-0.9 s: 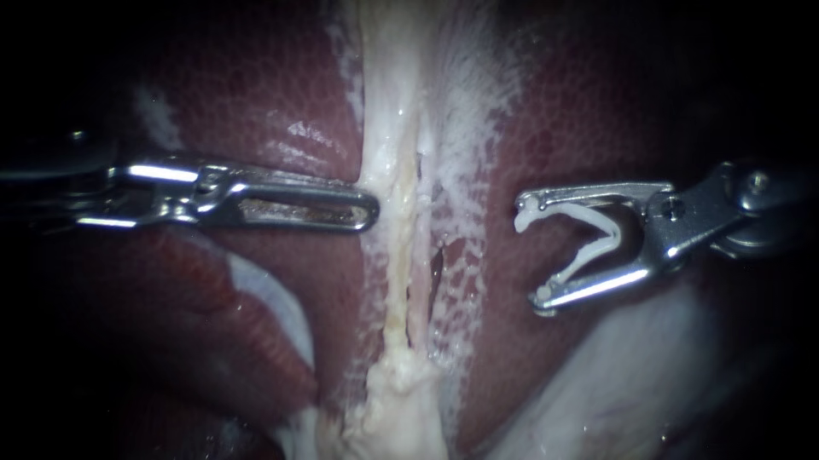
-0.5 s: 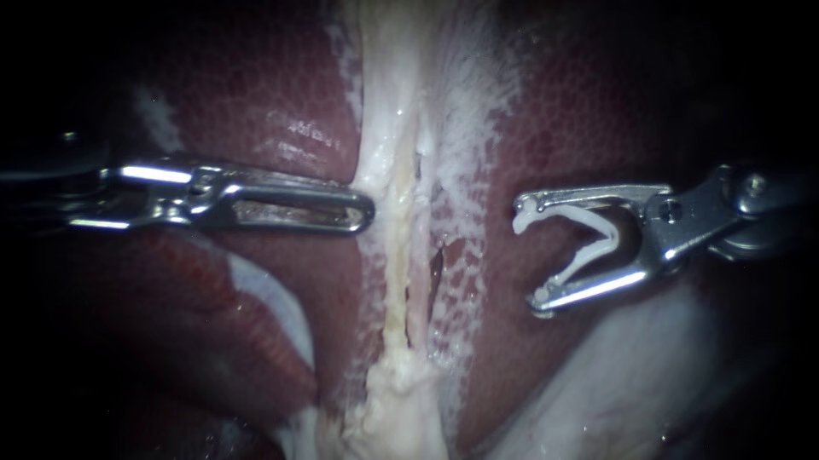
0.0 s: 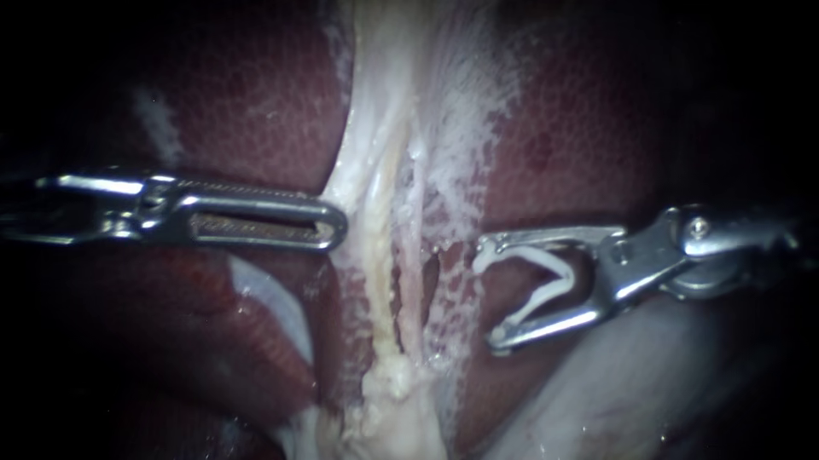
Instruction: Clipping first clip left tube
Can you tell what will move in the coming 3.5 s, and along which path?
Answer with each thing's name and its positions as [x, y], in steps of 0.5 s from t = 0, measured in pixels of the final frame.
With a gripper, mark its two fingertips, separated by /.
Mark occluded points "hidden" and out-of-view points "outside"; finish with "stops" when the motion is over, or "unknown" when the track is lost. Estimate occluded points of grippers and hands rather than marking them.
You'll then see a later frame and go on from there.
white surgical clip: [527, 284] [461, 332] [431, 349] [418, 350] [383, 355] [352, 365] stops
yellowish duct with gallbladder neck: [379, 222] [372, 224] [367, 224] [362, 221] stops
left gripper: [343, 221]/[344, 231] [335, 227]/[337, 238] [327, 227]/[330, 238] [317, 216]/[319, 227] stops
right gripper: [479, 244]/[491, 344] [418, 296]/[426, 387] [390, 316]/[395, 402] [379, 317]/[383, 402] [353, 322]/[344, 406] [312, 336]/[321, 413] [307, 334]/[317, 410] [305, 333]/[315, 409]

